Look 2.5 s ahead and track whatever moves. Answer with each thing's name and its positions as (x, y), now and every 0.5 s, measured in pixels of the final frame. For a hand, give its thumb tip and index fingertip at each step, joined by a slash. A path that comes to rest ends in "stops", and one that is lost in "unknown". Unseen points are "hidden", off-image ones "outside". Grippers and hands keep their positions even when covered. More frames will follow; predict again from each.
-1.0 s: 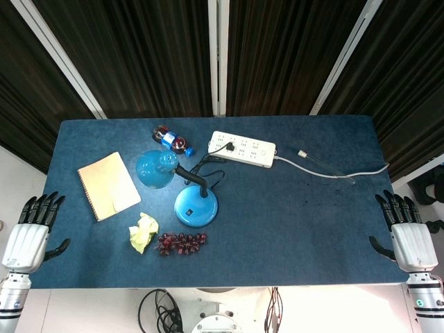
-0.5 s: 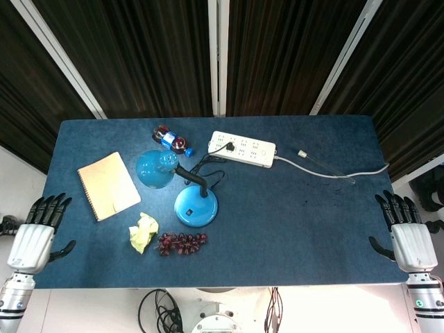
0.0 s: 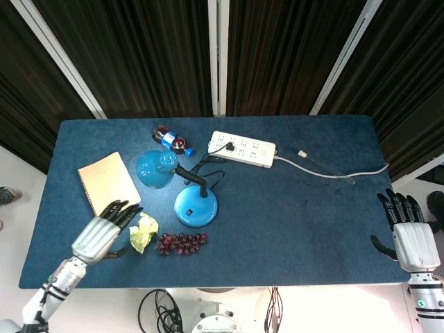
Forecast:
left hand: (128, 248)/(142, 208) (167, 240)/(180, 217) (174, 235)/(189, 215) (177, 236)/(191, 217) (178, 235)/(191, 216) (172, 231)/(188, 207)
right hand: (372, 236)/(378, 194) (379, 236)/(387, 194) (380, 236)/(389, 194) (382, 236)/(391, 194) stops

